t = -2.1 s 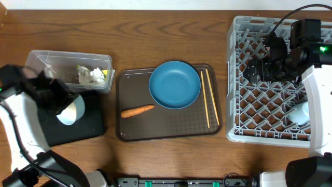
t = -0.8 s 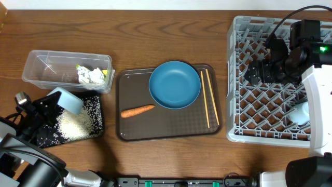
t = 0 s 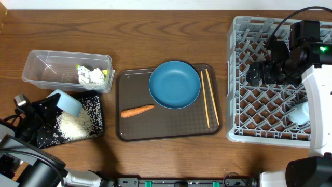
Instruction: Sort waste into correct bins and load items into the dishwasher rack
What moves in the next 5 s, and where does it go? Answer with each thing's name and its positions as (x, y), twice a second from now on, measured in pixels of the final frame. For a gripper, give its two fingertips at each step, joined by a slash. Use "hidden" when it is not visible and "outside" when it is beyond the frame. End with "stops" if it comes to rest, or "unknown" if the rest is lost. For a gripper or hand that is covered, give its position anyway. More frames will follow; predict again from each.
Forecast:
light blue bowl: (65, 103) (85, 102) (120, 110) (133, 115) (149, 117) (147, 122) stops
dark blue plate: (175, 85) (175, 85) (175, 85) (175, 85) (175, 85) (175, 85) (175, 85) (175, 85) (175, 86) (202, 48) (260, 14)
robot's left gripper: (59, 96)/(58, 95) (85, 94)/(85, 94) (131, 105)/(131, 105) (152, 113)/(153, 113) (160, 118)/(165, 118) (153, 112)/(163, 112) (112, 105)/(127, 101) (109, 106)/(124, 102) stops
robot's right gripper: (247, 78)/(273, 78) (247, 79)/(274, 78) (247, 79)/(274, 78) (247, 79)/(274, 78) (247, 77)/(274, 76) (242, 66)/(268, 65) (201, 69)/(222, 63) (192, 85)/(202, 82) (198, 83)/(198, 83) (230, 42)/(230, 42) (294, 13)/(294, 13)

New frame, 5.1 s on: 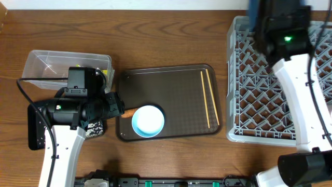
light blue bowl: (148, 121) (148, 121) (148, 121) (148, 121) (148, 121) (148, 121) (148, 121) (148, 121) (148, 121) (149, 121) (155, 118)
dark blue plate: (272, 8) hidden hidden hidden (327, 42) stops
robot's left gripper: (109, 108)/(124, 104) (106, 103)/(121, 99) (104, 97)/(120, 93) (104, 95)/(120, 91) (104, 95)/(120, 91) (104, 96)/(120, 92) (104, 101)/(120, 97) (79, 121)/(96, 112) (73, 124)/(90, 113) stops
robot's right gripper: (312, 11)/(312, 11) outside outside outside (317, 41)/outside (286, 27)/(319, 21) (201, 58)/(223, 50) (161, 104)/(175, 96) (161, 116)/(167, 112) (161, 113)/(164, 112) (166, 112)/(166, 112)

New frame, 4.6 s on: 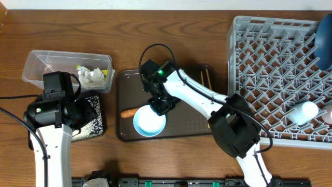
light blue bowl: (149, 121) (157, 117) (206, 44) (282, 34) (300, 49) (293, 55) hidden (272, 76) stops
robot's right gripper: (162, 114)/(162, 113) (171, 107)/(171, 107) (229, 37)/(229, 37) (304, 33)/(304, 33) (310, 49)/(310, 49) (302, 59)/(302, 59) (264, 76)/(287, 70) (253, 57)/(283, 55) (246, 55)/(276, 52) (216, 74)/(241, 68) (195, 90)/(214, 87)

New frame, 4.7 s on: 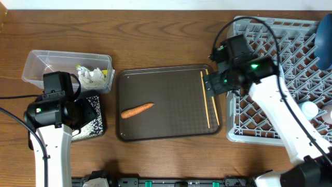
wooden chopstick: (205, 100) (205, 100) (205, 100) (205, 100) (220, 81) (234, 88) (237, 100) (241, 100) stops
robot's right gripper: (205, 87)/(227, 80) (193, 92)/(211, 90) (197, 96)/(207, 95) (202, 96)/(202, 96) (223, 73)/(223, 73) (244, 85)/(244, 85) (238, 86)/(246, 87) (226, 61)/(240, 62) (207, 78)/(220, 77) (203, 90)/(214, 88) (203, 90)/(214, 88)

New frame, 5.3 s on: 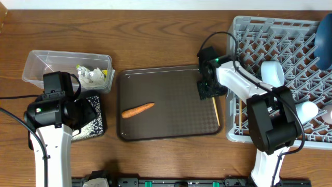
wooden chopstick: (213, 98) (211, 100) (218, 95) (229, 87) (239, 80) stops
orange carrot: (137, 111) (138, 111) (138, 111) (138, 111) (138, 111) (138, 111) (138, 111) (138, 111) (138, 111) (138, 115) (137, 123)
robot's left gripper: (73, 124)/(90, 113) (73, 125)/(90, 114) (73, 125)/(91, 114) (73, 125)/(91, 114) (73, 125)/(91, 114) (79, 119)/(97, 110) (118, 113)/(136, 97) (134, 124)/(142, 104) (132, 120)/(138, 107) (132, 119)/(135, 113) (130, 126)/(135, 113)
robot's right gripper: (203, 97)/(214, 95) (209, 97)/(209, 97) (211, 73)/(211, 73) (244, 74)/(244, 74) (237, 87)/(241, 88) (234, 77)/(246, 77) (215, 68)/(231, 64) (214, 71)/(230, 67) stops

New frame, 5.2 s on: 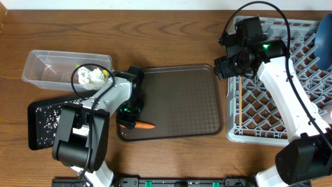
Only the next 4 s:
orange carrot: (137, 125) (138, 123) (137, 122) (138, 123) (136, 123) (112, 123) (79, 122) (68, 130) (68, 135)
robot's left gripper: (131, 129)/(137, 116) (129, 126)/(136, 115) (128, 119)/(136, 110) (132, 120)/(138, 115) (132, 120)/(137, 117) (109, 115)/(113, 112) (64, 118)/(67, 113) (59, 131)/(61, 126) (58, 135)/(65, 124)

